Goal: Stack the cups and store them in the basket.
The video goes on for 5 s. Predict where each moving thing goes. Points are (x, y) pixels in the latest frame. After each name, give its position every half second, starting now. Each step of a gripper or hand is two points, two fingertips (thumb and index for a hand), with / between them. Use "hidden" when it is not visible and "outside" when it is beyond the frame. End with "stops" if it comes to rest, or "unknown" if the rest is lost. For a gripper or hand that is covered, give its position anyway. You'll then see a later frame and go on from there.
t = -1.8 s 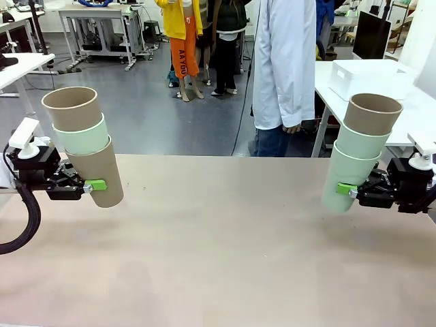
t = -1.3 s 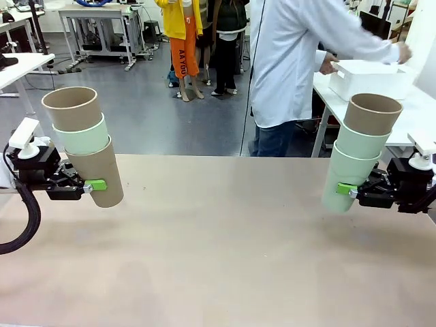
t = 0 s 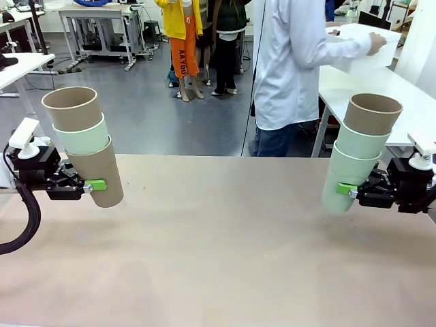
white plastic basket: (361, 49) (352, 51) (348, 57) (314, 80) (276, 97) (245, 123) (231, 163) (228, 181) (226, 185) (225, 190) (226, 190)
hand on the left: (381, 36)/(386, 43) (368, 39)/(372, 47) (356, 42)/(358, 53) (282, 60)/(286, 74) (219, 72)/(216, 88) (181, 96)/(174, 108) (159, 136)/(151, 145) (152, 156)/(142, 163) (148, 160)/(138, 166) stops
hand on the right: (342, 25)/(337, 33) (345, 27)/(340, 35) (358, 32)/(354, 40) (353, 52)/(345, 60) (331, 68)/(332, 75) (311, 100)/(318, 108) (309, 144)/(315, 152) (310, 162)/(317, 169) (309, 166)/(316, 173) (310, 169)/(317, 176) (310, 174)/(317, 179)

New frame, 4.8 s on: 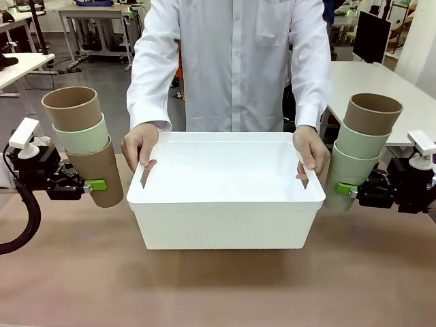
brown-green-green cup stack: (358, 151) (358, 151) (358, 151) (361, 145) (366, 98) (309, 96) (264, 131) (246, 160) (234, 180) (226, 187) (232, 197)
hand on the left: (144, 165)/(134, 171) (150, 157)/(140, 166) (157, 139)/(148, 151) (158, 134)/(149, 148) (161, 131)/(153, 145) (167, 131)/(158, 135) (166, 133)/(158, 134) (164, 135)/(157, 136) (165, 137)/(157, 138) (167, 136)/(160, 137) (169, 137)/(161, 138)
hand on the right: (311, 168)/(318, 174) (310, 183)/(315, 187) (312, 190)/(317, 192) (311, 192)/(316, 193) (312, 192)/(318, 192) (313, 195)/(319, 194) (312, 197)/(317, 201) (312, 198)/(317, 204) (314, 198)/(318, 204) stops
robot's right gripper: (330, 169)/(334, 187) (330, 169)/(334, 187) (330, 169)/(334, 187) (330, 168)/(334, 186) (340, 128)/(345, 145) (309, 116)/(308, 136) (274, 150)/(268, 174) (263, 172)/(255, 193) (252, 191)/(246, 214) (243, 196)/(237, 218) (243, 192)/(237, 218)

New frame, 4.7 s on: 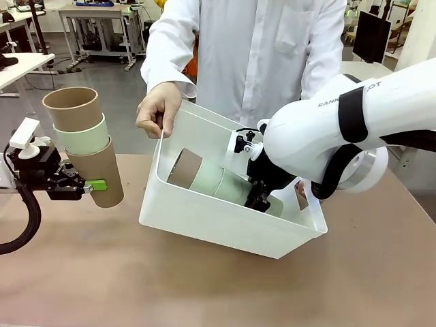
white plastic basket: (230, 183) (231, 184) (231, 182) (230, 181) (229, 180) (230, 180) (232, 180) (236, 176) (240, 173) stops
brown-green-brown cup stack: (87, 146) (87, 146) (87, 146) (87, 146) (87, 146) (87, 146) (87, 146) (87, 146) (87, 146) (82, 131) (77, 116)
brown-green-green cup stack: (225, 187) (237, 204) (240, 208) (239, 207) (237, 207) (237, 205) (238, 204) (242, 198) (238, 191) (227, 195) (216, 200)
hand on the left: (167, 135)/(159, 136) (170, 138)/(162, 139) (170, 136)/(162, 137) (169, 134)/(161, 135) (168, 134)/(160, 135) (163, 136)/(155, 136) (158, 140)/(149, 138) (153, 146)/(145, 146) (151, 164)/(143, 166) (151, 167)/(144, 168) (151, 169)/(144, 171)
hand on the right: (316, 196)/(321, 202) (316, 198)/(320, 203) (316, 197)/(321, 202) (315, 195)/(320, 201) (314, 194)/(318, 200) (316, 189)/(321, 195) (320, 182)/(326, 189) (328, 161)/(338, 170) (322, 121)/(330, 127) (321, 122)/(328, 126) (319, 122)/(326, 126)
robot's right gripper: (243, 195)/(236, 220) (245, 187)/(240, 213) (268, 165)/(266, 190) (339, 116)/(344, 139) (379, 101)/(391, 122) stops

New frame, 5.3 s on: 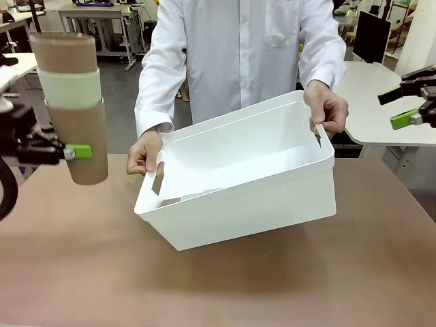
brown-green-brown cup stack: (74, 107) (121, 97) (167, 87) (196, 106) (220, 133) (228, 140) (237, 146) (243, 155) (237, 162) (232, 168) (230, 173)
brown-green-green cup stack: (210, 203) (209, 202) (207, 202) (207, 202) (207, 202) (210, 201) (213, 200) stops
hand on the left: (151, 170)/(144, 172) (150, 170)/(143, 172) (148, 170)/(141, 172) (148, 170)/(141, 172) (149, 170)/(142, 172) (152, 170)/(145, 172) (155, 169)/(148, 172) (156, 168)/(149, 172) (159, 166)/(152, 170) (160, 165)/(154, 168) (159, 163)/(153, 164)
hand on the right: (318, 122)/(325, 125) (316, 122)/(323, 126) (314, 123)/(321, 126) (314, 123)/(321, 126) (314, 123)/(322, 127) (315, 123)/(322, 126) (316, 123)/(323, 126) (314, 123)/(321, 125) (319, 122)/(326, 125) (323, 125)/(329, 128) (326, 134)/(332, 137)
robot's left gripper: (93, 156)/(103, 137) (106, 128)/(113, 112) (159, 133)/(155, 117) (186, 137)/(180, 123) (206, 161)/(202, 146) (213, 168)/(210, 151) (222, 174)/(219, 158) (228, 181)/(225, 164) (232, 184)/(228, 165) (230, 180)/(226, 160) (214, 153)/(212, 137)

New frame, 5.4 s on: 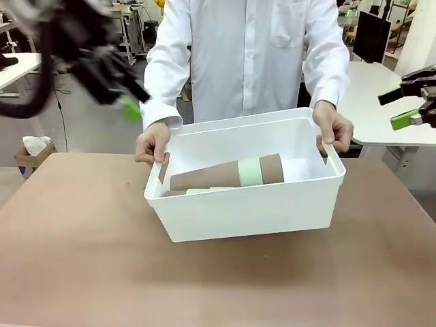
white plastic basket: (245, 174) (245, 169) (245, 165) (245, 157) (247, 127) (246, 107) (245, 103) (255, 101) (293, 84) (329, 68) (355, 57)
brown-green-brown cup stack: (228, 177) (226, 169) (224, 163) (225, 155) (230, 128) hidden (229, 102) (235, 98) (279, 83) (315, 70) hidden
hand on the left: (159, 161)/(152, 161) (158, 146)/(151, 146) (158, 135)/(151, 134) (161, 127)/(153, 128) (175, 101)/(168, 103) (187, 83)/(181, 84) (189, 80)/(183, 82) (194, 84)/(191, 90) (253, 72)/(251, 78) (312, 61)/(310, 68) (368, 53)/(364, 62)
hand on the right: (328, 142)/(334, 144) (331, 141)/(338, 144) (334, 140)/(340, 144) (332, 131)/(339, 136) (322, 102)/(328, 108) (311, 82)/(317, 90) (304, 79)/(310, 86) (305, 70)/(311, 75) (331, 52)/(330, 59) (352, 35)/(347, 45) (353, 27)/(349, 38)
robot's left gripper: (159, 122)/(167, 105) (22, 125)/(49, 99) outside/(15, 103) stops

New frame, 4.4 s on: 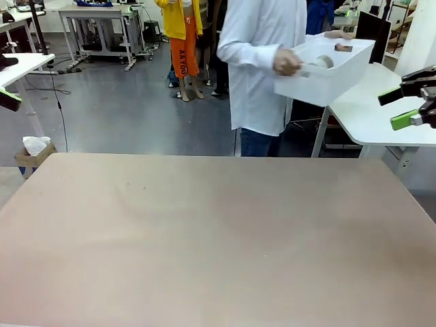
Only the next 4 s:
white plastic basket: (324, 70) (350, 59) (367, 66) (374, 80) (376, 84) stops
hand on the left: (300, 62)/(299, 69) (357, 55)/(353, 63) (389, 64)/(385, 72) (400, 77)/(395, 84) (395, 84)/(389, 91) (368, 96)/(360, 104) (309, 119)/(302, 125) (292, 128)/(287, 133) (285, 127)/(281, 133)
hand on the right: (352, 37)/(346, 47) (353, 29)/(349, 39) (360, 39)/(355, 47) (367, 55)/(360, 59) (363, 60)/(357, 65) (339, 66)/(336, 70) outside outside outside

